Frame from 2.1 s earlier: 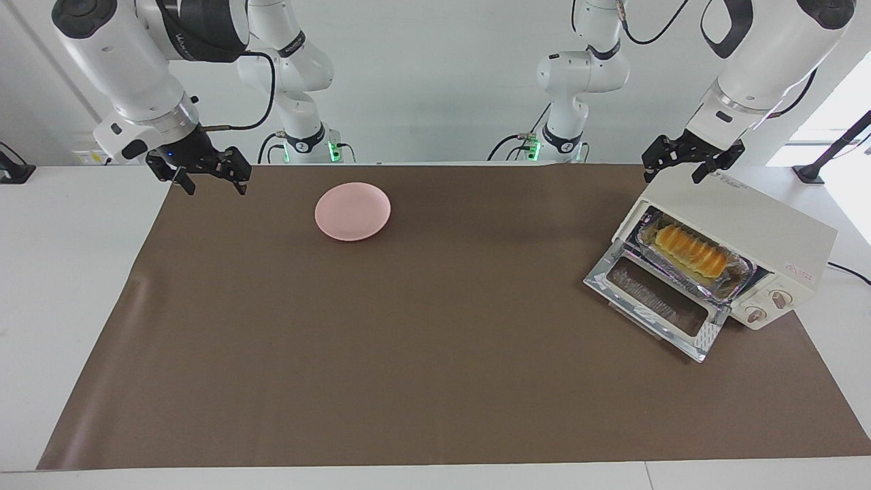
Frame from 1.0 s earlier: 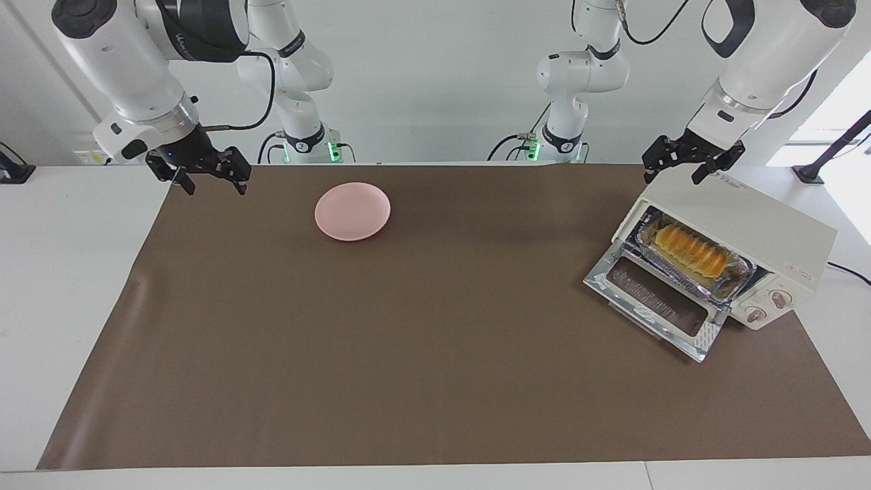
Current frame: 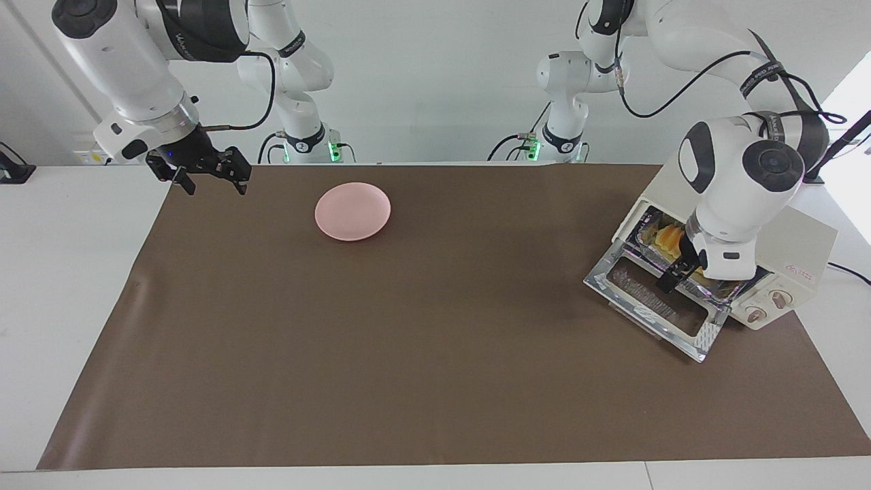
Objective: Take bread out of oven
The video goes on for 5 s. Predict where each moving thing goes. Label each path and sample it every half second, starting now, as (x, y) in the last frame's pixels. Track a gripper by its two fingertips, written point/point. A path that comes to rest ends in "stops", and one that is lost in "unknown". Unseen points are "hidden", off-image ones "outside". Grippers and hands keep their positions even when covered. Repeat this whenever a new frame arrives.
foil tray: (693, 256) (693, 256) (693, 256) (682, 269) (591, 271) (516, 271) (484, 279) stops
golden ridged bread: (690, 252) (690, 252) (690, 252) (681, 265) (592, 270) (518, 270) (488, 276) stops
robot's left gripper: (666, 289)/(695, 262) (667, 297)/(691, 270) (664, 290)/(679, 272) (660, 290)/(660, 290) (534, 282)/(535, 282) (470, 270)/(470, 270) (447, 277)/(456, 278) (491, 263)/(532, 258) (603, 201)/(646, 195) (627, 166)/(671, 163) (622, 168)/(666, 166)
robot's right gripper: (194, 190)/(241, 190) (194, 190)/(241, 190) (194, 190)/(241, 190) (194, 190)/(241, 190) (192, 187)/(240, 187) (190, 185)/(238, 185) (189, 178)/(236, 179) (264, 209)/(310, 203) (379, 238)/(419, 231) (413, 265)/(452, 258) (412, 280)/(449, 276)

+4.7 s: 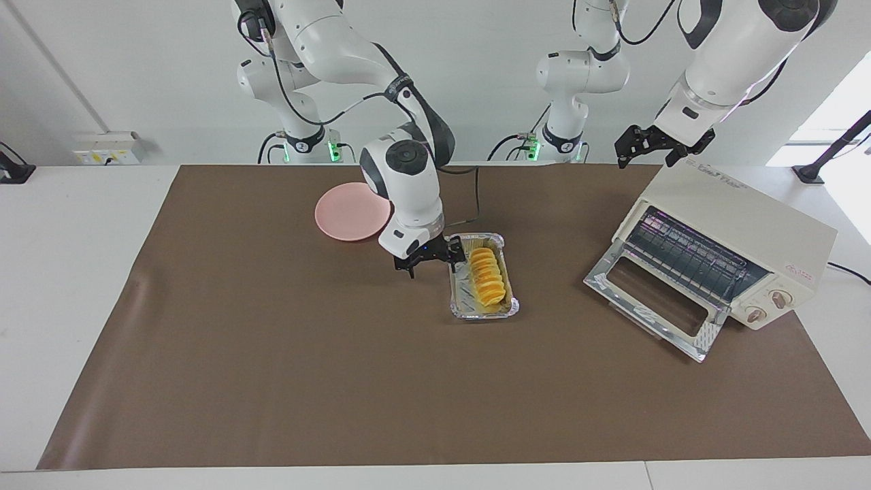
foil tray: (482, 278) (482, 278) (482, 278) (482, 278) (482, 278) (420, 289) (354, 291) (338, 286) stops
golden ridged bread: (486, 276) (486, 276) (486, 276) (486, 276) (485, 278) (428, 289) (366, 290) (350, 285) stops
robot's right gripper: (413, 276)/(451, 271) (412, 281)/(449, 277) (431, 273)/(467, 268) (437, 272)/(463, 269) (456, 266)/(456, 266) (384, 285)/(385, 285) (316, 280)/(317, 280) (306, 272)/(319, 270) (316, 267)/(353, 258) (324, 277)/(358, 270) (324, 281)/(358, 275)

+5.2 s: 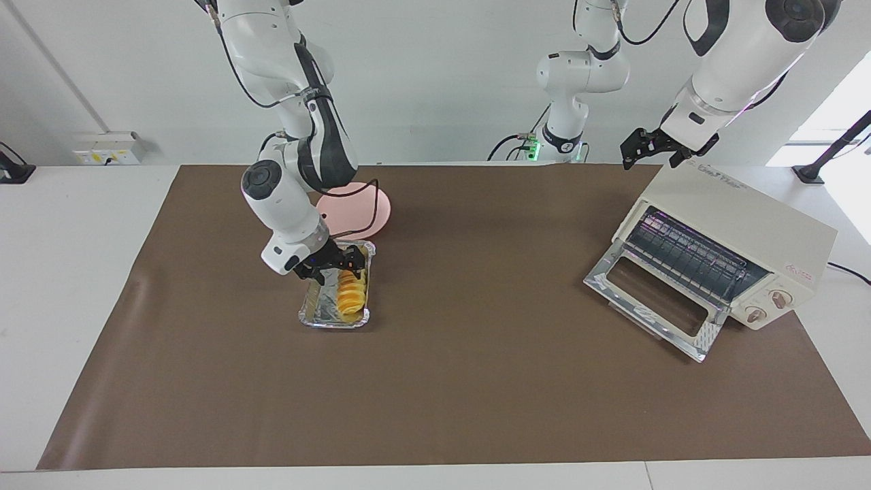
golden ridged bread: (351, 284) (350, 284) (346, 279) (337, 243) (345, 202) (351, 195) (352, 205) stops
robot's right gripper: (324, 283)/(357, 278) (337, 283)/(358, 279) (340, 279)/(345, 278) (332, 231)/(335, 231) (340, 181)/(343, 180) (349, 188)/(351, 188) (350, 201)/(352, 201) (344, 205)/(360, 203) (300, 194)/(337, 192) (240, 165)/(285, 164) (222, 178)/(268, 176)

